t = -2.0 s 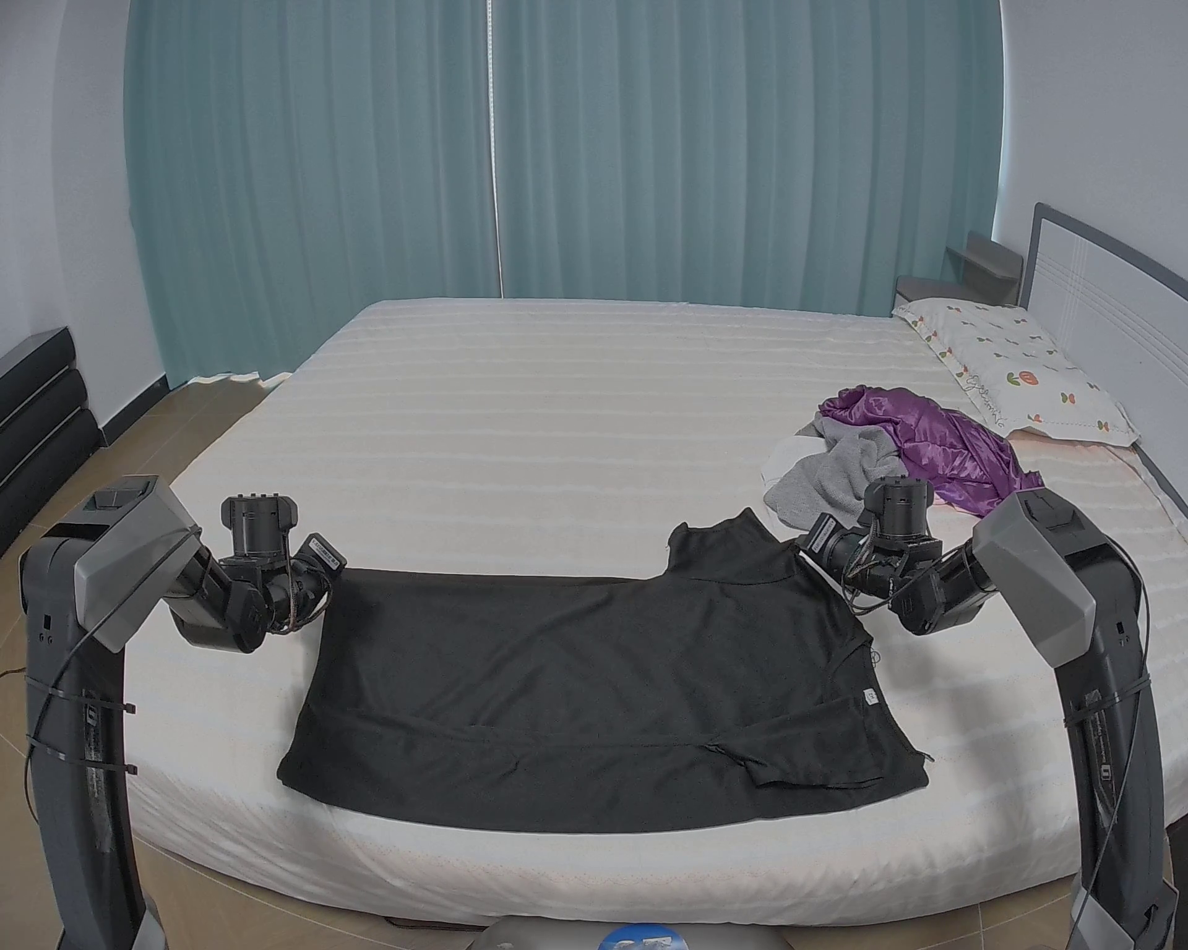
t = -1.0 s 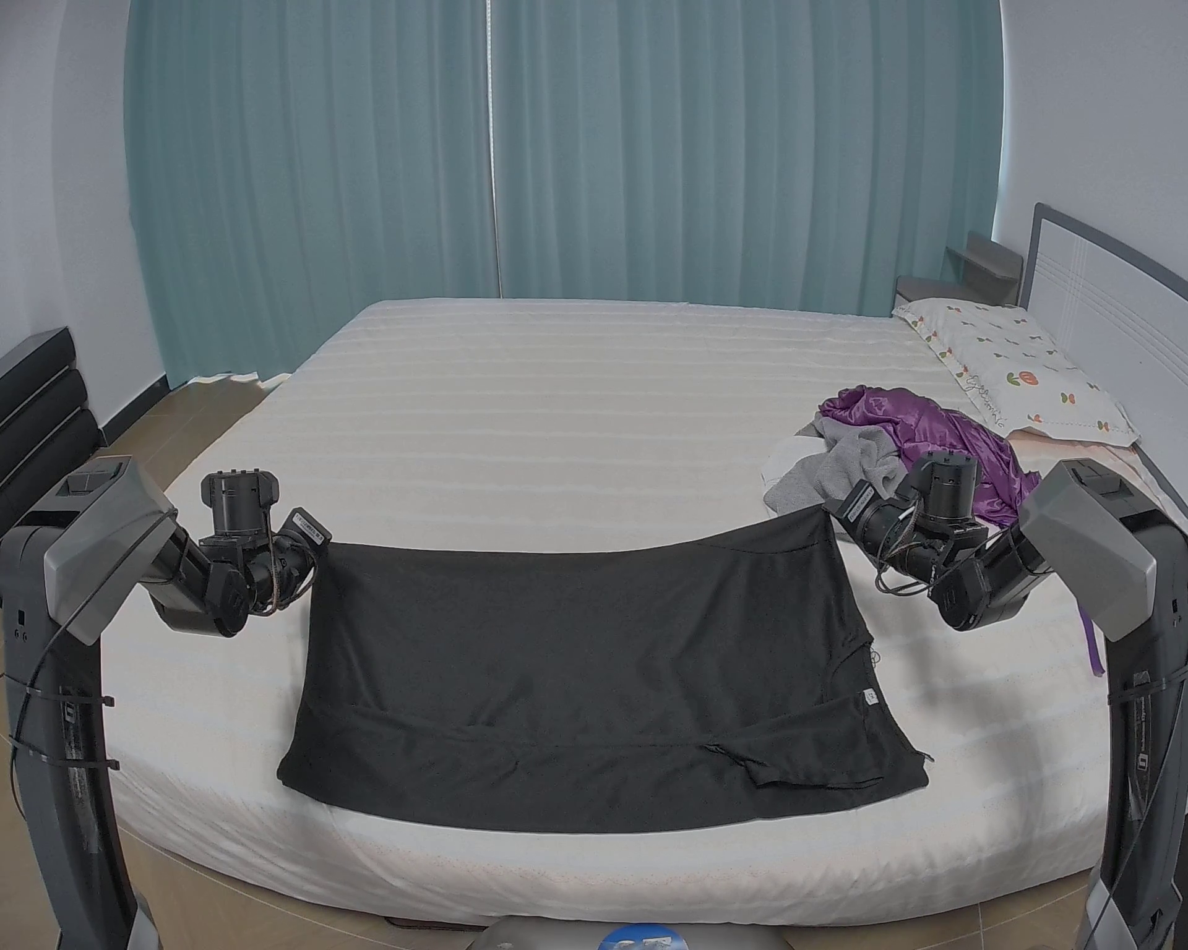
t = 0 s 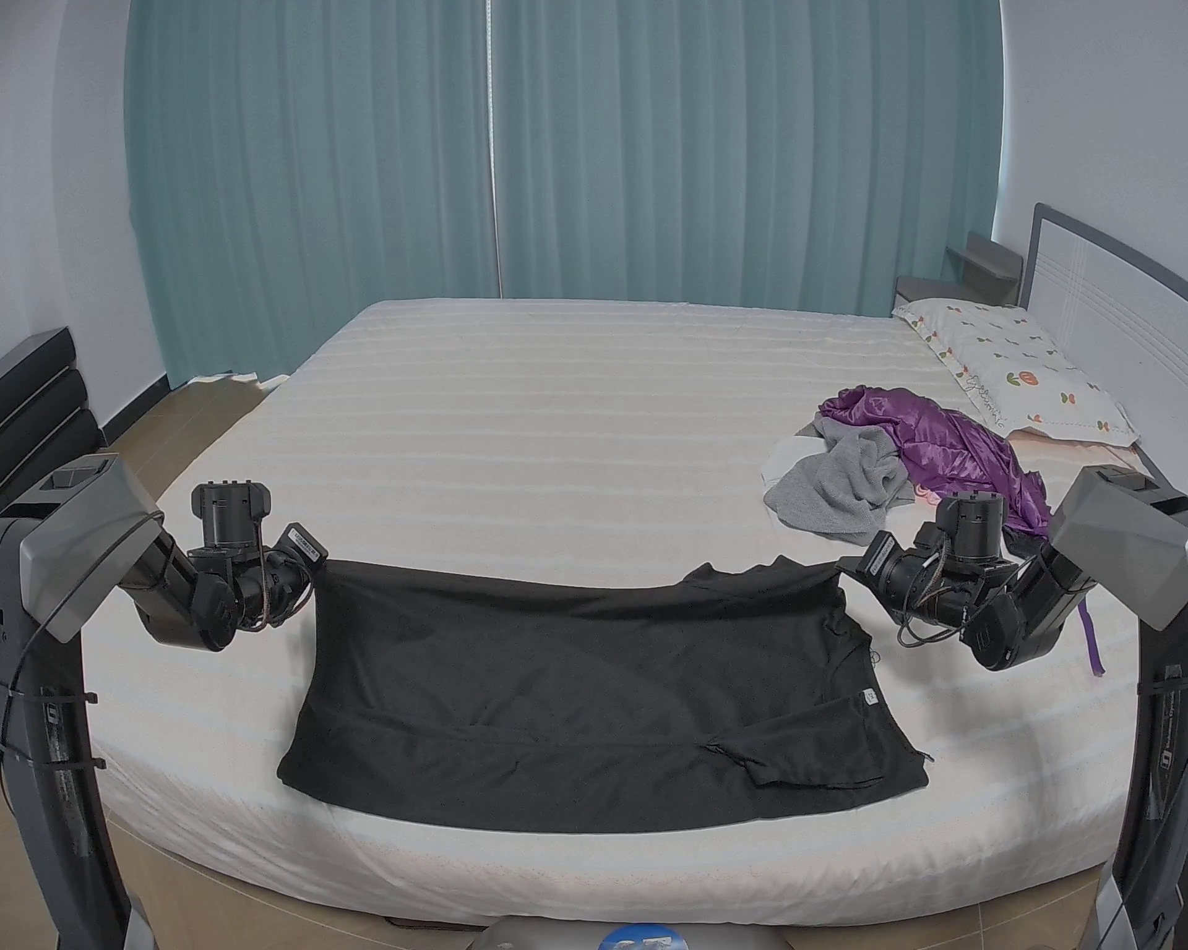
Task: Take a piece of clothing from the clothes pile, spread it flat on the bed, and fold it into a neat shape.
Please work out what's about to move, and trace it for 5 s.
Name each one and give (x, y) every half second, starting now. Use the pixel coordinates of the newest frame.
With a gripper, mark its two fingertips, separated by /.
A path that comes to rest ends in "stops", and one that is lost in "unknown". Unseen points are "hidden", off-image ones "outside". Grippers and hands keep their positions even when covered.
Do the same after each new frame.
black T-shirt: (600, 699) (602, 711) (605, 723) stops
robot's left gripper: (315, 564)/(317, 561) (306, 576)/(309, 573) (301, 625)/(304, 622) (297, 647)/(300, 644) (301, 685)/(305, 682) (281, 684)/(332, 633) (309, 662)/(360, 616) (319, 638)/(322, 635) (313, 630)/(315, 627) (304, 650)/(329, 621) (282, 657)/(324, 601)
robot's right gripper: (842, 565)/(844, 568) (854, 585)/(856, 588) (868, 620)/(870, 623) (877, 655)/(879, 657) (878, 701)/(880, 703) (854, 641)/(894, 676) (857, 613)/(886, 660) (856, 620)/(886, 667) (848, 612)/(878, 658) (848, 613)/(878, 660) (859, 604)/(888, 655)

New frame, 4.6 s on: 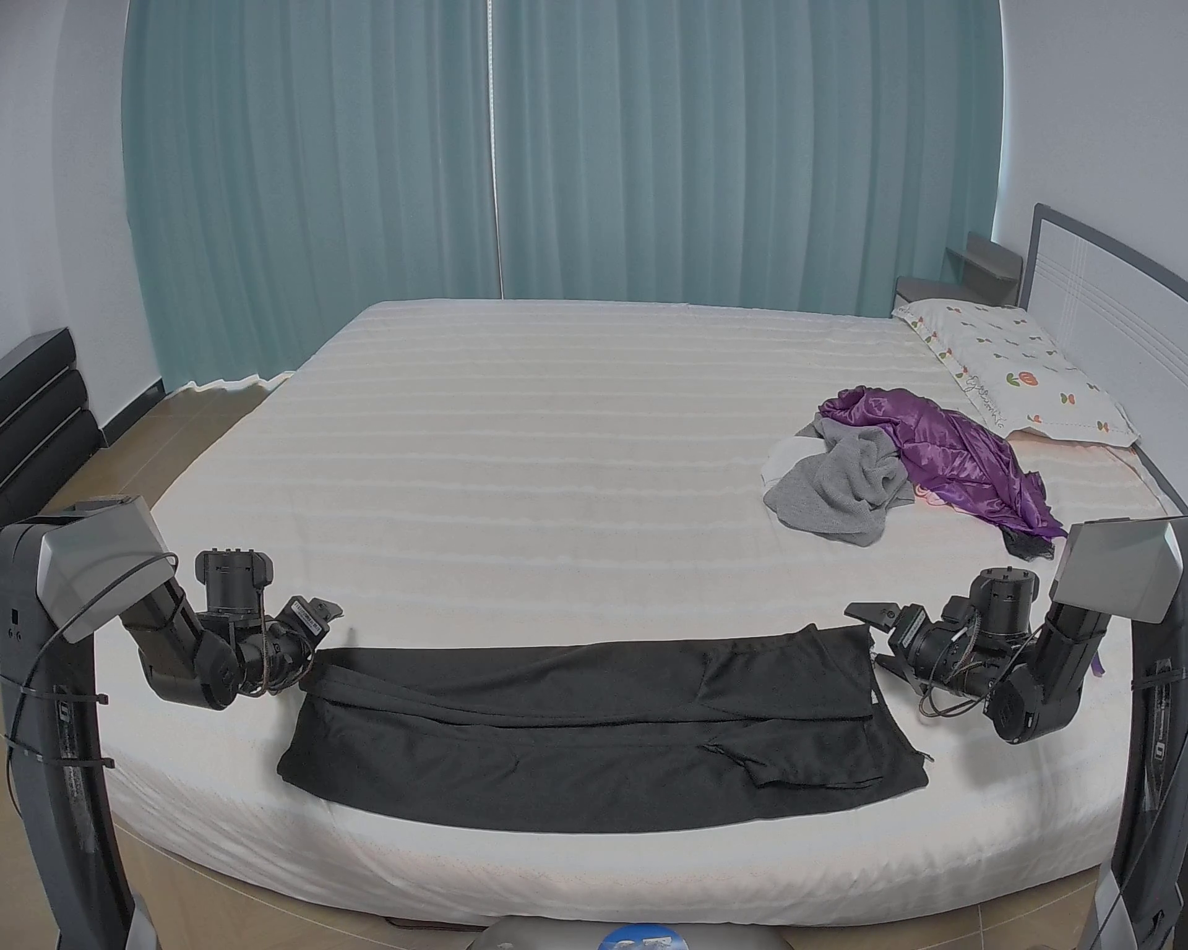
black T-shirt: (607, 731) (607, 731) (607, 720) (607, 702) (607, 698) (607, 698) (607, 698) (604, 694) (601, 689) (600, 673) (601, 653)
robot's left gripper: (297, 659)/(335, 612) (280, 656)/(322, 600) (284, 662)/(328, 605) (304, 667)/(355, 613) (310, 657)/(362, 605) (328, 649)/(331, 646) (325, 647)/(328, 644) (326, 646)/(329, 643) (326, 626)/(329, 623) (326, 560)/(329, 557) (336, 533)/(339, 530)
robot's right gripper: (850, 611)/(879, 658) (862, 604)/(891, 655) (857, 603)/(886, 658) (851, 601)/(883, 658) (842, 607)/(877, 663) (833, 622)/(872, 684) (821, 631)/(865, 693) (818, 634)/(855, 684) (841, 635)/(843, 638) (840, 542)/(842, 546) (834, 494)/(836, 498)

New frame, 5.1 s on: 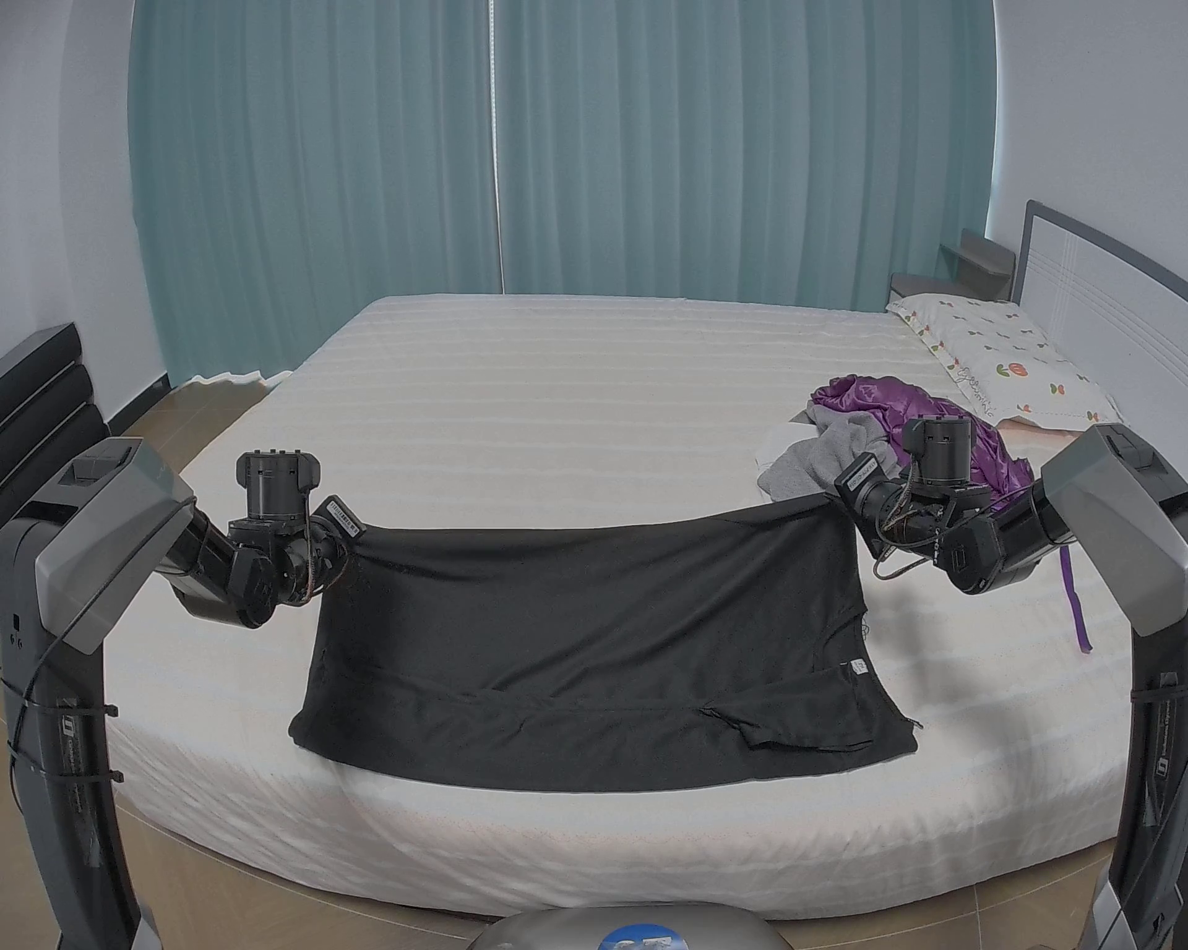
black T-shirt: (601, 649) (601, 661) (603, 657) (601, 669) (603, 685) (605, 701) stops
robot's left gripper: (336, 536)/(339, 533) (325, 549)/(328, 546) (333, 550)/(335, 547) (331, 571)/(333, 568) (315, 597)/(318, 594) (312, 649)/(316, 646) (291, 684)/(345, 639) (305, 632)/(356, 579) (315, 641)/(366, 598) (325, 615)/(328, 612) (317, 612)/(328, 600)
robot's right gripper: (833, 495)/(835, 499) (831, 527)/(834, 530) (826, 510)/(828, 513) (834, 541)/(836, 544) (852, 595)/(854, 598) (859, 652)/(862, 654) (836, 636)/(886, 683) (835, 580)/(869, 642) (844, 590)/(874, 651) stops

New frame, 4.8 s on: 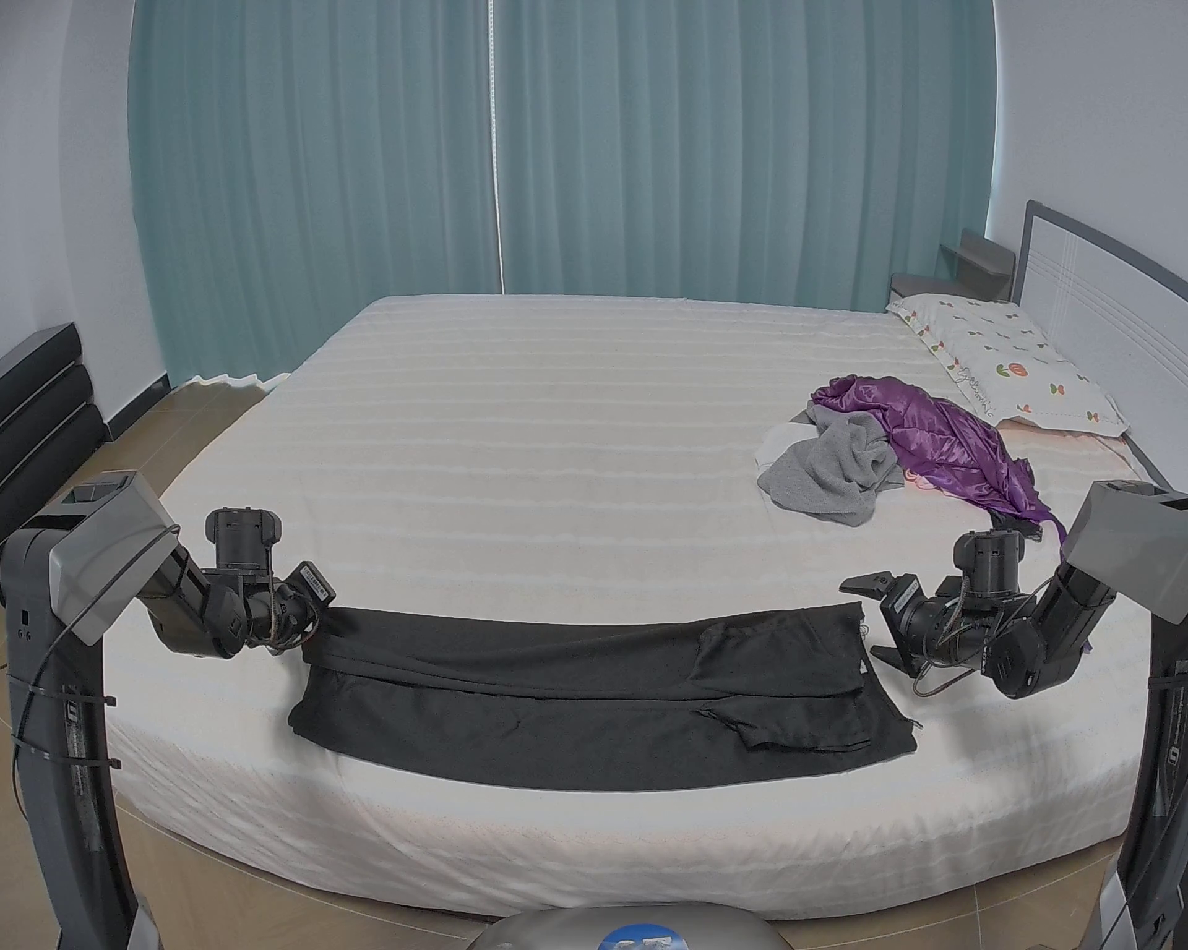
robot's left gripper: (320, 604)/(322, 601) (290, 627)/(330, 571) (314, 622)/(356, 556) (350, 663)/(397, 602) (299, 679)/(347, 621) (287, 680)/(338, 625) (312, 655)/(315, 651) (310, 648)/(313, 645) (306, 637)/(309, 634) (303, 627)/(306, 624) (301, 564)/(303, 560)
robot's right gripper: (844, 589)/(873, 650) (854, 589)/(879, 654) (857, 593)/(881, 661) (851, 594)/(875, 663) (846, 596)/(871, 665) (840, 601)/(871, 671) (826, 626)/(868, 688) (820, 645)/(863, 696) (854, 660)/(856, 663) (844, 660)/(847, 663) (858, 624)/(861, 627)

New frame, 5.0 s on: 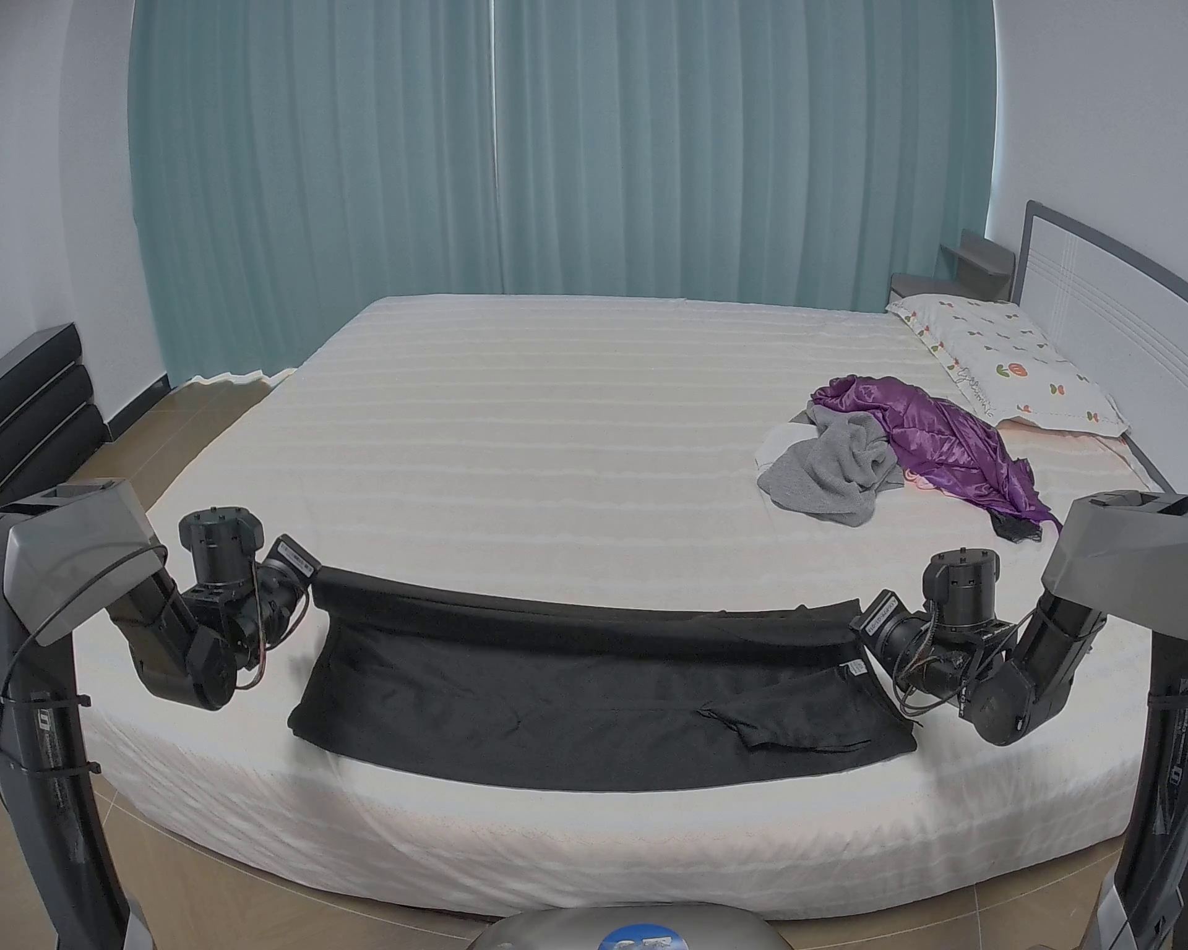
robot's left gripper: (301, 564)/(303, 560) (304, 647)/(307, 644) (292, 673)/(324, 648) (292, 641)/(340, 591) (318, 615)/(321, 612) (317, 606)/(319, 603) (327, 600)/(349, 570) (314, 622)/(361, 581) (326, 612)/(328, 609) (319, 604)/(321, 601) (320, 597)/(322, 594)
robot's right gripper: (858, 624)/(861, 627) (855, 658)/(857, 661) (841, 652)/(870, 681) (852, 615)/(892, 670) (862, 616)/(896, 672) (861, 616)/(893, 675) stops

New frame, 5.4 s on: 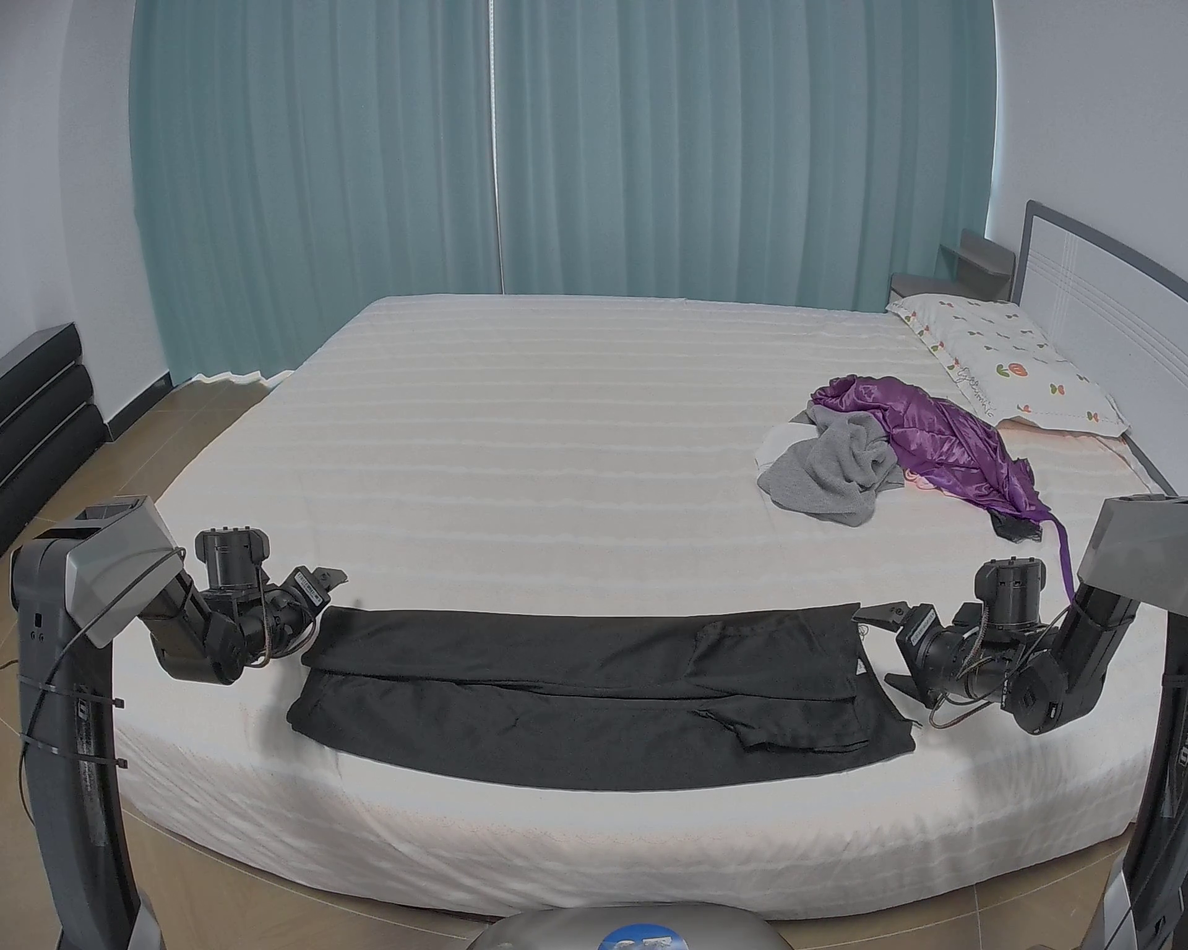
black T-shirt: (598, 694) (598, 694) (600, 677) (600, 662) stops
robot's left gripper: (303, 619)/(341, 576) (287, 628)/(329, 574) (296, 646)/(340, 591) (306, 607)/(358, 561) (326, 634)/(384, 606) (322, 637)/(381, 609) (322, 632)/(381, 605) (345, 636)/(372, 624) (354, 620)/(359, 618) (347, 605)/(353, 602) (348, 601)/(354, 598)

